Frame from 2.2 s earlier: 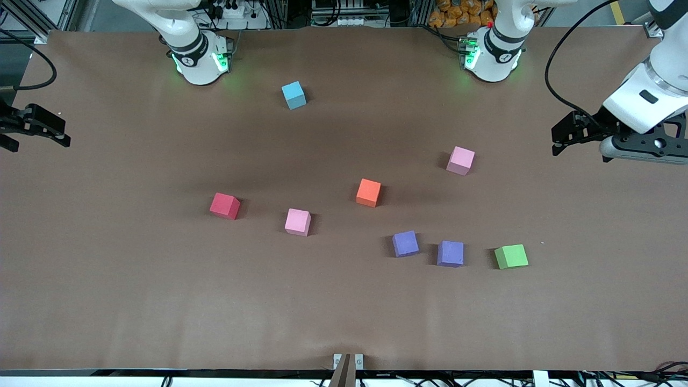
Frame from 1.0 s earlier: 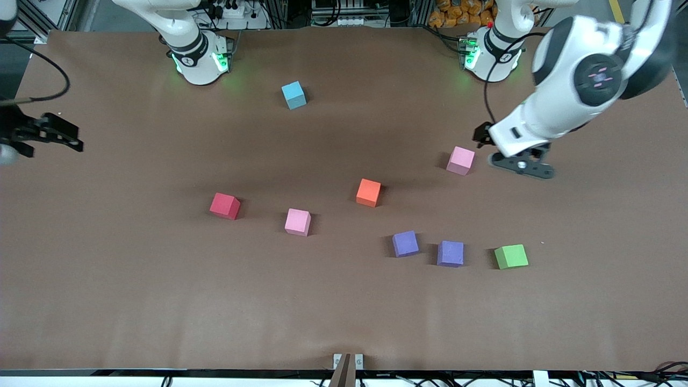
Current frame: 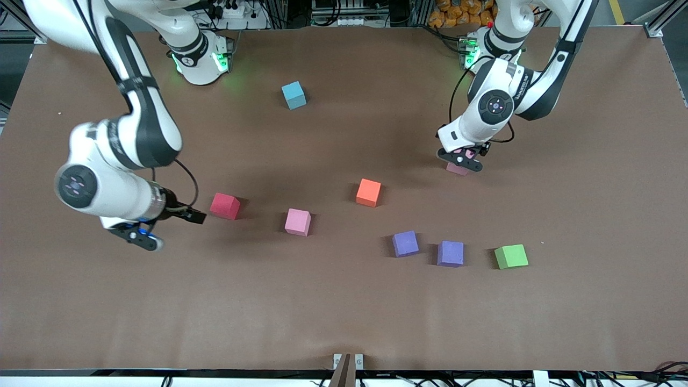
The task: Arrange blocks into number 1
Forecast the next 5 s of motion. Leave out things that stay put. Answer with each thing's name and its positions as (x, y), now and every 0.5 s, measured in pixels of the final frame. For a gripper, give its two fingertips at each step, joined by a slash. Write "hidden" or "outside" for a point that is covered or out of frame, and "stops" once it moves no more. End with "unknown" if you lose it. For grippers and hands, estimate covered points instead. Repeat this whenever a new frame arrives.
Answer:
pink block: (460, 160) hidden hidden hidden (382, 130) (371, 122) (356, 109) (347, 102) stops
red block: (225, 205) (225, 205) (225, 205) (225, 205) (225, 206) (231, 201) (239, 193) (246, 180) (266, 165) (286, 159) hidden
robot's left gripper: (446, 140)/(472, 150) (451, 147)/(477, 158) (451, 153)/(477, 163) (447, 155)/(465, 160) (390, 134)/(408, 138) (358, 107)/(375, 110) (341, 98)/(358, 99) (337, 98)/(357, 98) (342, 126)/(369, 126) (358, 163)/(388, 167) (366, 186)/(395, 191)
robot's right gripper: (173, 204)/(201, 216) (198, 202)/(225, 212) (200, 205)/(227, 211) (202, 206)/(229, 212) (216, 206)/(235, 210) (218, 209)/(235, 213) (228, 201)/(246, 204) (235, 179)/(254, 181) (251, 165)/(270, 166) (293, 153)/(312, 154) (322, 135)/(339, 136)

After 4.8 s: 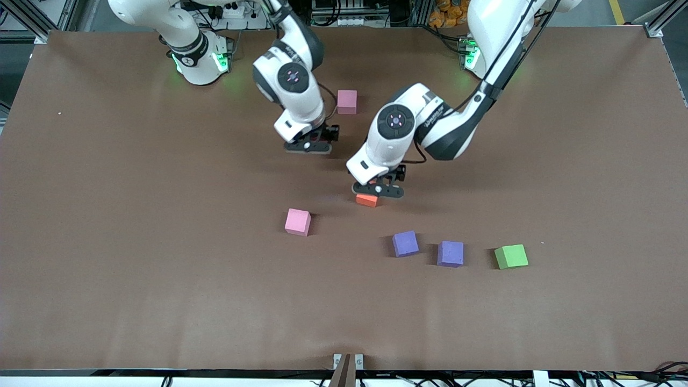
orange block: (369, 192) (369, 192) (369, 192) (369, 192) (369, 192) (364, 185) (354, 169) (347, 154) (344, 143) (343, 137) (343, 133)
robot's left gripper: (360, 176)/(389, 180) (365, 191)/(393, 197) (359, 192)/(387, 198) (356, 191)/(383, 199) (358, 191)/(379, 198) (357, 192)/(374, 195) (341, 171)/(359, 170) (337, 155)/(354, 154) (339, 146)/(355, 147) (338, 141)/(354, 143) (336, 136)/(352, 137)
robot's right gripper: (311, 142)/(329, 143) (329, 128)/(347, 129) (336, 119)/(352, 120) (337, 115)/(355, 115) (321, 118)/(348, 121) (280, 123)/(308, 125) (240, 154)/(268, 158) (233, 196)/(261, 203) (258, 222)/(286, 229) (277, 224)/(304, 230) (283, 224)/(310, 229)

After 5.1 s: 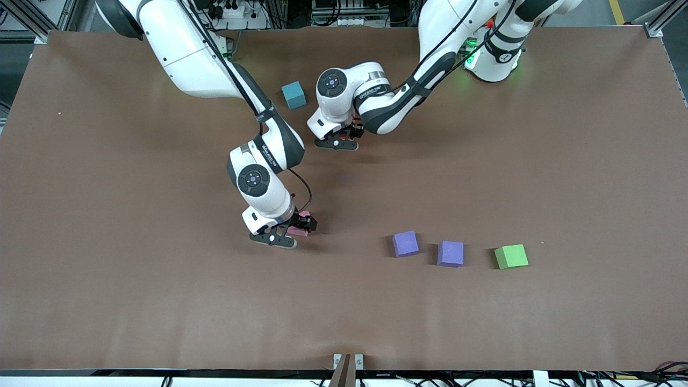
orange block: (343, 132) (343, 130) (342, 128) (342, 128) (342, 128) (342, 128) (342, 127) (343, 124) (345, 118) stops
pink block: (299, 224) (291, 226) (275, 224) (263, 204) (278, 181) (315, 150) hidden hidden (344, 135) stops
robot's left gripper: (337, 135)/(352, 137) (337, 132)/(352, 133) (335, 126)/(350, 127) (326, 134)/(353, 135) (342, 168)/(371, 168) (386, 207)/(417, 206) (400, 232)/(431, 228) (401, 238)/(431, 232) (398, 240)/(428, 234) (392, 242)/(421, 236) (397, 246)/(423, 241)
robot's right gripper: (283, 225)/(309, 230) (279, 233)/(295, 237) (262, 236)/(278, 239) (252, 213)/(267, 215) (267, 190)/(282, 191) (304, 161)/(320, 161) (323, 150)/(338, 150) (332, 149)/(346, 149) (334, 143)/(353, 143) (320, 149)/(347, 150) (273, 174)/(301, 175)

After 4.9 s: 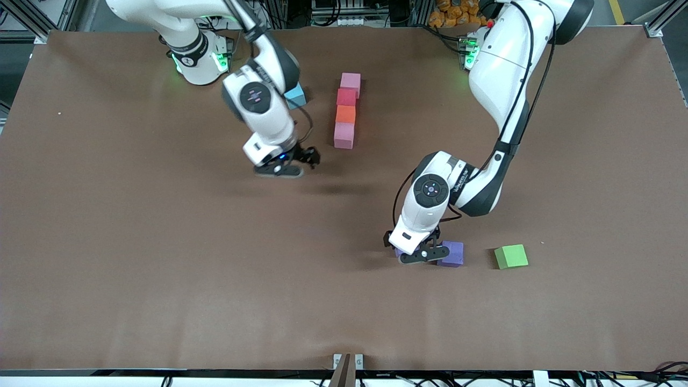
purple block: (407, 246) (402, 238) (379, 211) (350, 177) (343, 166) (342, 159) (342, 155) stops
robot's left gripper: (395, 245)/(424, 240) (399, 246)/(416, 243) (366, 207)/(383, 206) (339, 169)/(355, 168) (337, 162)/(353, 161) (337, 156)/(352, 156) (335, 151)/(350, 152) (333, 151)/(351, 151) (326, 154)/(354, 154) (345, 179)/(377, 176) (423, 209)/(460, 205)
robot's right gripper: (284, 165)/(312, 167) (242, 198)/(273, 193) (192, 222)/(227, 216) (135, 201)/(175, 199) (94, 177)/(137, 174) (79, 170)/(122, 166) (77, 168)/(121, 165) (77, 168)/(120, 165) (77, 168)/(121, 164) (77, 168)/(121, 164) (49, 158)/(95, 153)

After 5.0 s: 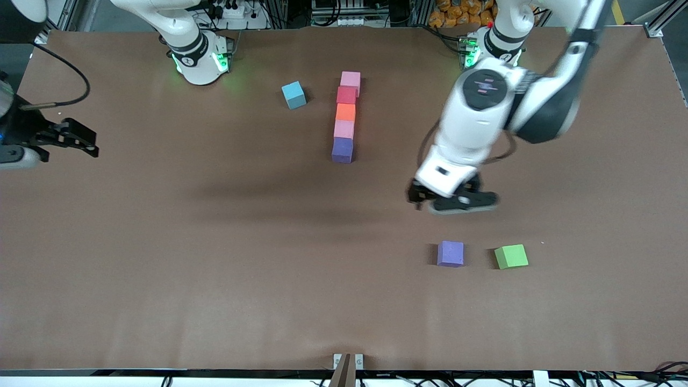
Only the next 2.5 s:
robot's left gripper: (418, 208)/(454, 204) (495, 215)/(536, 210) (559, 179)/(605, 178) (579, 170)/(626, 171) (572, 154)/(621, 155) (572, 154)/(620, 155)
robot's right gripper: (51, 158)/(97, 154) (26, 145)/(72, 141) stops

